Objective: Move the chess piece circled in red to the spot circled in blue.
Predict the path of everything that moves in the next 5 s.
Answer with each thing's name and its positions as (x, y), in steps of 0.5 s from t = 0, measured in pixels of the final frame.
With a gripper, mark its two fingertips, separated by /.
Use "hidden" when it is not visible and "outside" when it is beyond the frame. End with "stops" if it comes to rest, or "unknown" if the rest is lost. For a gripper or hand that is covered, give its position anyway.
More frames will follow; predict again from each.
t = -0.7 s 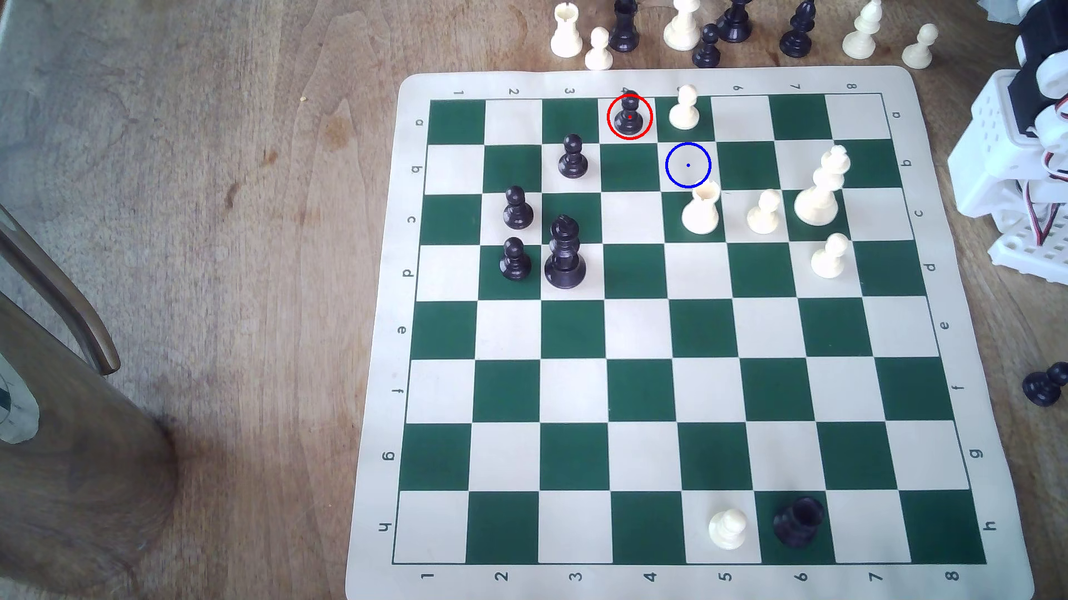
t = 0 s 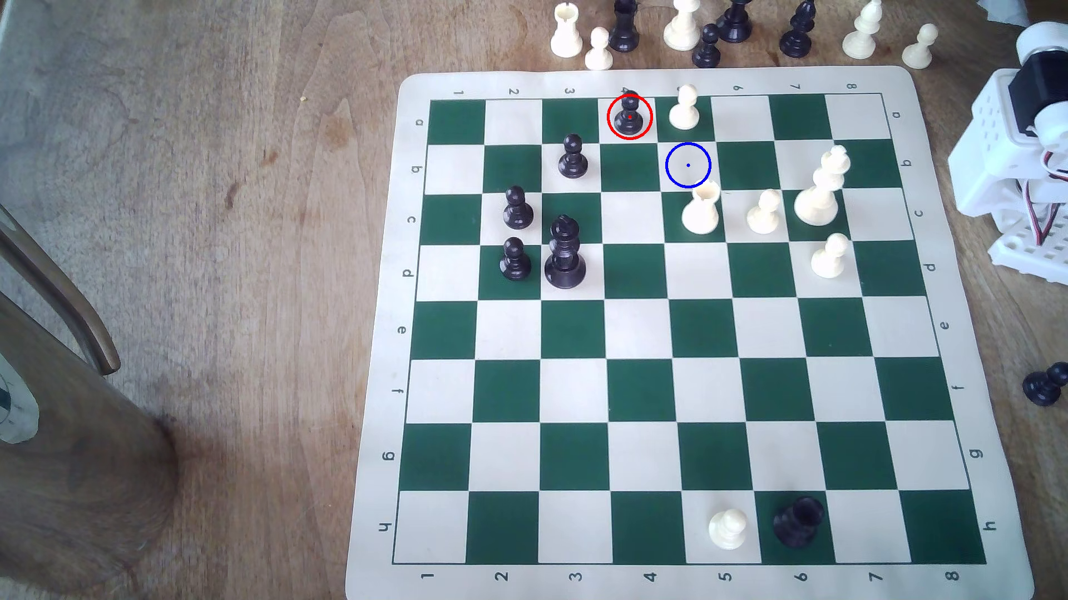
gripper: outside outside outside outside (655, 45)/(672, 20) (621, 91)/(629, 76) (604, 88)/(615, 69) (610, 115)/(619, 98) (618, 130)/(626, 115) (614, 128)/(618, 120) (617, 129)/(620, 122)

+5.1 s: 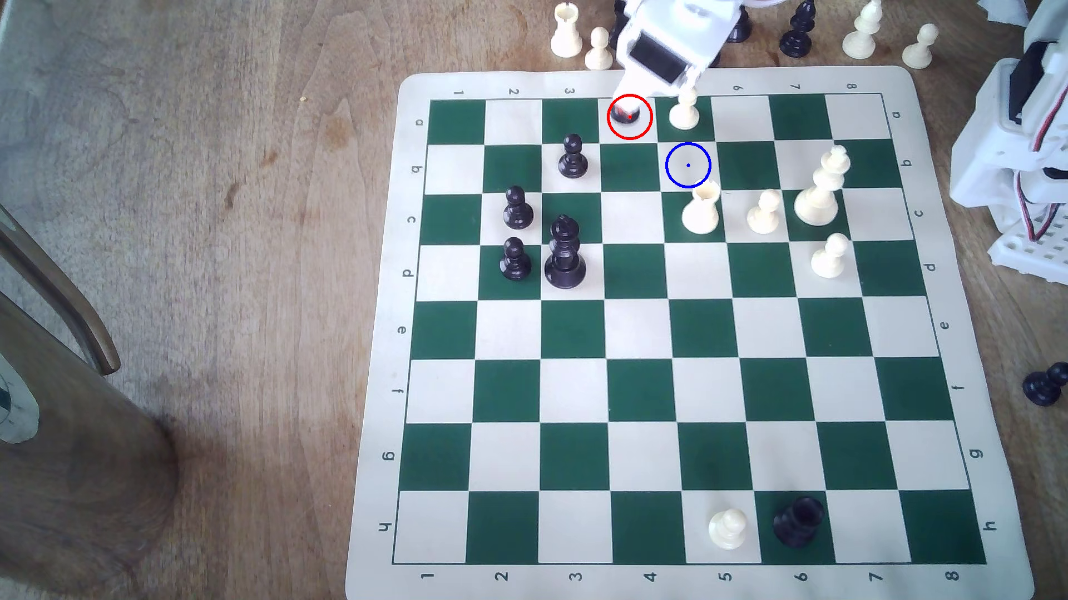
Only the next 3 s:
black pawn: (626, 103) (650, 121) (674, 139) (698, 157) stops
gripper: (612, 114)/(616, 107) (666, 105)/(669, 97) (692, 147)/(693, 139) (689, 169)/(691, 161) (687, 178)/(688, 170) stops

